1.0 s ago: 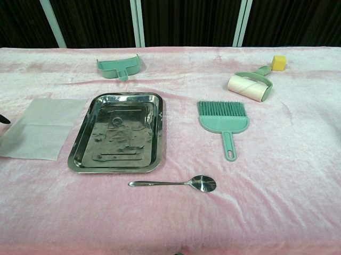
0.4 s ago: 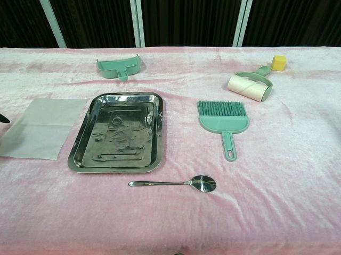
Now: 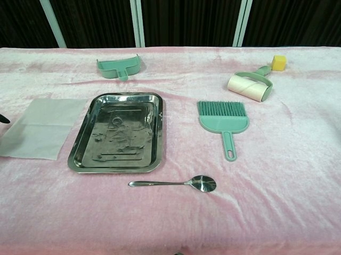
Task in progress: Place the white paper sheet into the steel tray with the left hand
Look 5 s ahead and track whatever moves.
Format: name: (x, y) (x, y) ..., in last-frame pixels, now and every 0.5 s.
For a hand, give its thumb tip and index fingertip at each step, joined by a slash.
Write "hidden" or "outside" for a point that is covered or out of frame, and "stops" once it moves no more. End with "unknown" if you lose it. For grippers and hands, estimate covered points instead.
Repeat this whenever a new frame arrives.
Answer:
white paper sheet: (42, 128) (43, 127) (45, 117) (49, 74) (79, 63) (98, 44) (110, 76) (100, 117) (109, 126) (113, 127) (117, 130)
left robot hand: outside outside outside (20, 40)/(19, 36) (54, 15)/(53, 11) (76, 1)/(76, 1) (71, 45)/(70, 42) (48, 115)/(48, 112) (61, 140)/(61, 137) (69, 145)/(69, 143) (77, 152)/(77, 149)

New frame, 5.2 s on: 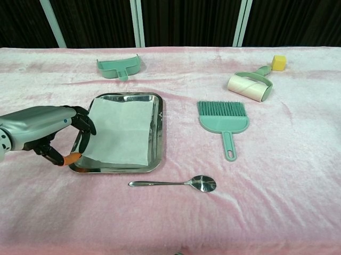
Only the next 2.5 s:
left robot hand: (81, 155)/(80, 152) (86, 154)/(87, 153) (88, 154)/(89, 153) (87, 158)/(93, 150) (86, 162)/(100, 142) (83, 156)/(103, 125)

